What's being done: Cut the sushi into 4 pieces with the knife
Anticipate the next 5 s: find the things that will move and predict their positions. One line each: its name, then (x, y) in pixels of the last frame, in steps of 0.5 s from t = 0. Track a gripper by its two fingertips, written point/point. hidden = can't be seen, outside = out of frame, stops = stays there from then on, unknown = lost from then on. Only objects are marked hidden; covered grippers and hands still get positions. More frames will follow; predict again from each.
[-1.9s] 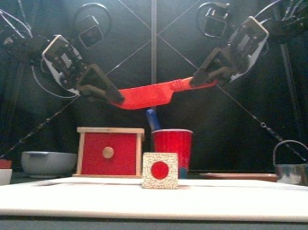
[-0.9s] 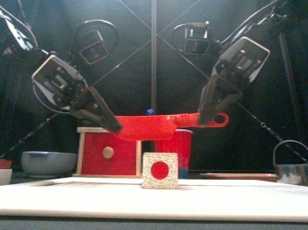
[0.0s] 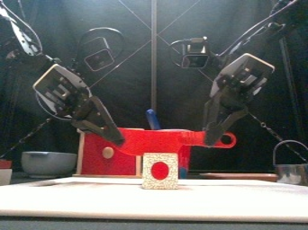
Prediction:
red plastic knife: (170, 141) (170, 140) (171, 134) (171, 139) (171, 140) (170, 141) (171, 147) (172, 154) (174, 161) (174, 167) (172, 160)
left gripper: (122, 144)/(123, 141) (121, 143)/(122, 140) (120, 138)/(121, 136) (119, 143)/(121, 141) (119, 144)/(121, 142) (119, 146)/(120, 144) (120, 151)/(121, 149) (122, 159)/(123, 156) (124, 166)/(125, 164) (125, 172)/(127, 170) (124, 168)/(126, 166)
right gripper: (208, 145)/(206, 143) (210, 145)/(208, 143) (212, 136)/(210, 134) (213, 142)/(210, 140) (212, 141)/(210, 139) (212, 142)/(210, 141) (212, 148)/(210, 146) (212, 156)/(210, 154) (212, 164)/(210, 162) (211, 171)/(209, 168) (207, 160)/(205, 158)

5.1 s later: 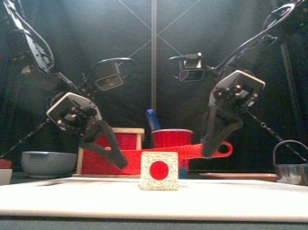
red plastic knife: (172, 158) (171, 138) (172, 135) (176, 137) (174, 143) (178, 168) (181, 168) (180, 165) (181, 153) (183, 141) (184, 136)
left gripper: (124, 167)/(126, 165) (118, 142)/(120, 139) (118, 140)/(119, 137) (120, 143)/(122, 140) (118, 151)/(120, 148) (120, 173)/(122, 171) (123, 174)/(125, 172) (126, 170)/(127, 168) (125, 158)/(127, 156) (125, 146)/(126, 143) (124, 141)/(125, 138)
right gripper: (206, 158)/(204, 156) (212, 141)/(209, 139) (215, 136)/(213, 134) (219, 138)/(217, 137) (219, 142)/(216, 140) (225, 172)/(222, 170) (226, 173)/(224, 170) (220, 169)/(218, 167) (224, 157)/(221, 155) (227, 145)/(224, 143) (230, 140)/(227, 138)

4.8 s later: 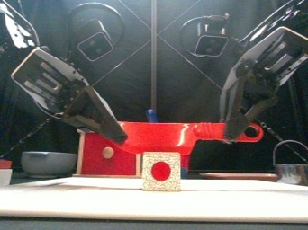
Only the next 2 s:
red plastic knife: (184, 136) (183, 135) (177, 151) (186, 169) (188, 168)
left gripper: (124, 141)/(126, 139) (123, 140)/(124, 138) (117, 158)/(119, 156) (122, 176)/(124, 173) (123, 176)/(125, 173)
right gripper: (229, 140)/(226, 138) (231, 140)/(228, 138) (226, 152)/(223, 150) (238, 174)/(234, 171) (240, 173)/(236, 171)

